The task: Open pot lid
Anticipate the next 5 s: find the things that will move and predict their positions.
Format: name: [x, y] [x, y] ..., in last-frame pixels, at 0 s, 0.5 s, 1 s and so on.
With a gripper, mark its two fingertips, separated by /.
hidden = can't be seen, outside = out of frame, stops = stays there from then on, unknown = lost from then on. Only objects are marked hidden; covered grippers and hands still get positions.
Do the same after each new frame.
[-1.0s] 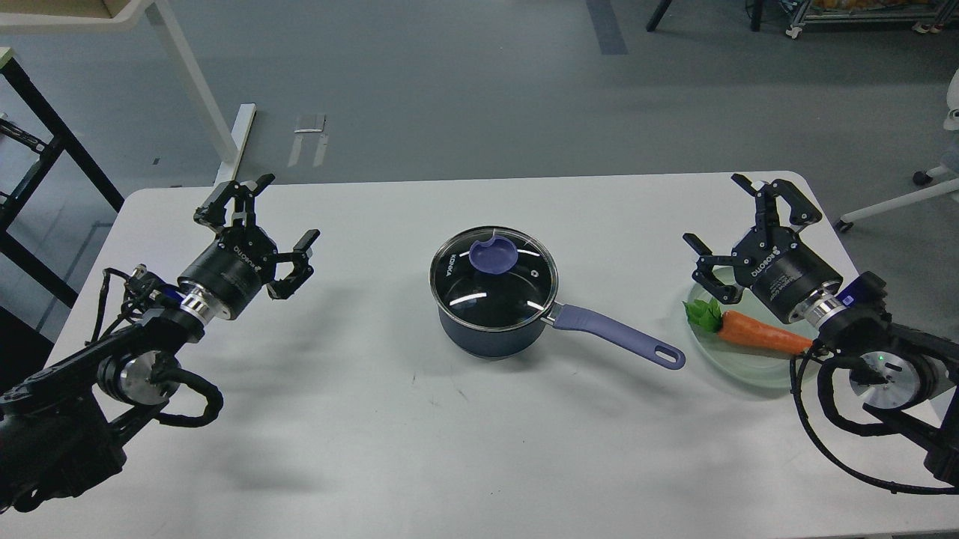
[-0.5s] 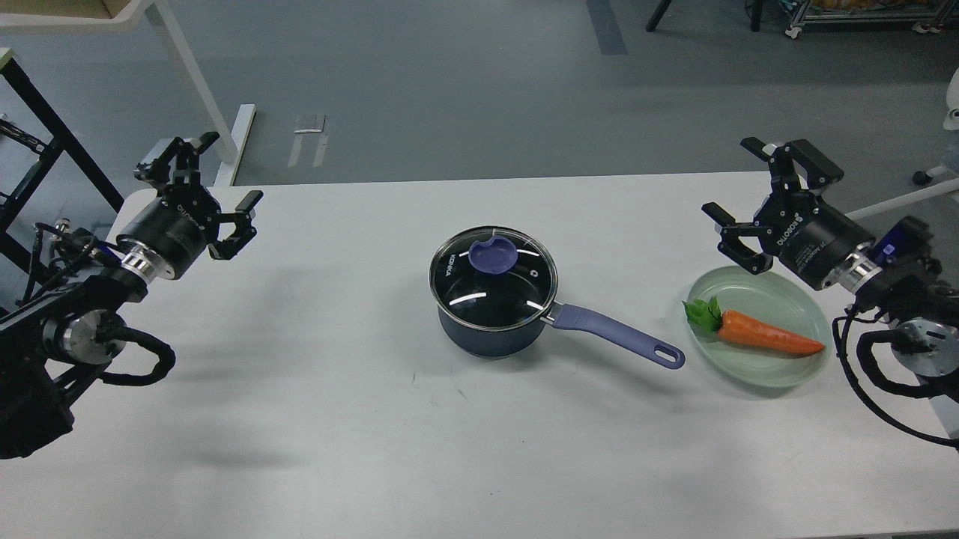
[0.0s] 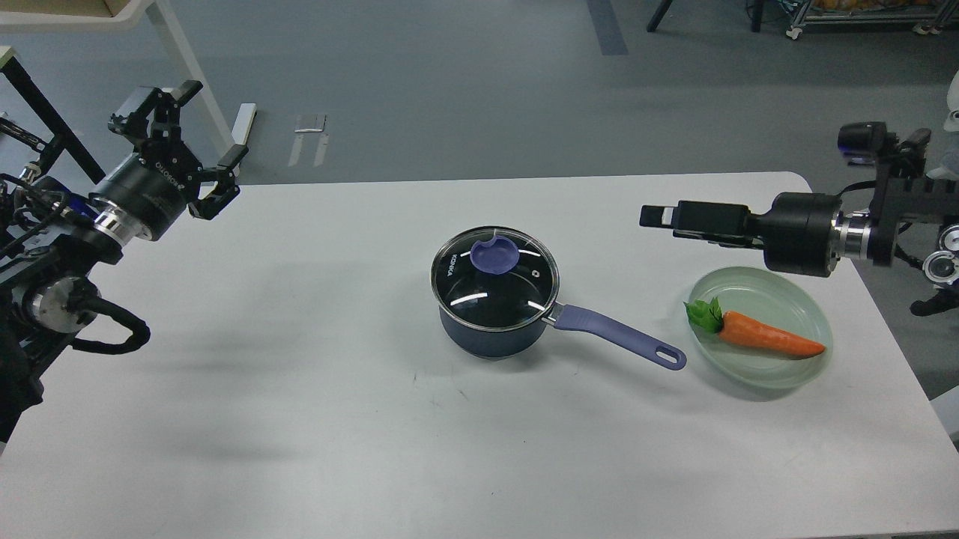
glass lid with blue knob: [493, 279] [493, 279] [493, 279] [493, 279] [493, 279] [486, 281] [485, 281] [484, 281] [476, 267] [373, 237] [268, 317]
robot's left gripper: [195, 83]/[238, 142] [232, 80]/[273, 141] [237, 75]/[278, 137] [254, 81]/[289, 142] [424, 127]/[392, 137] [522, 247]/[489, 199] [512, 284]/[481, 238] [506, 277]/[479, 241] [506, 264]/[494, 247] [362, 221]/[347, 205] [281, 304]/[264, 289]
robot's right gripper: [641, 223]/[672, 232] [622, 350]/[646, 307] [613, 353]/[624, 331] [613, 352]/[619, 338] [613, 352]/[620, 338] [607, 357]/[614, 343] [605, 353]/[611, 339] [605, 350]/[611, 335] stops

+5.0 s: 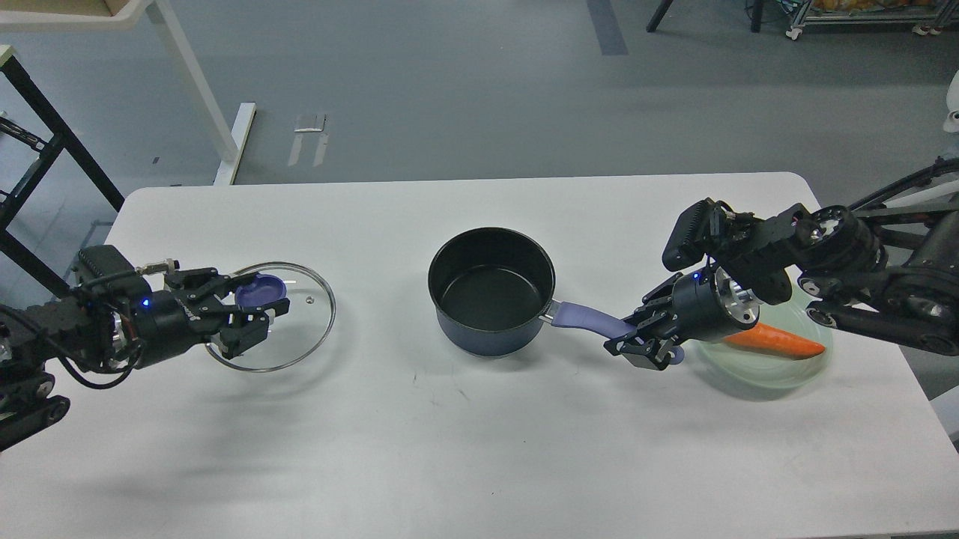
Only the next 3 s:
glass lid with blue knob: [268, 316] [249, 343] [256, 348] stops
robot's left gripper: [281, 303]/[264, 288] [265, 329]/[240, 308] [269, 340]/[228, 306] [255, 174]/[228, 200] [207, 124]/[219, 180] [211, 108]/[239, 168] [232, 145]/[274, 200]
robot's right gripper: [611, 348]/[618, 334] [611, 348]/[618, 334] [611, 348]/[618, 333] [609, 353]/[621, 328] [616, 326]/[645, 284] [671, 71]/[687, 114] [745, 104]/[703, 169]

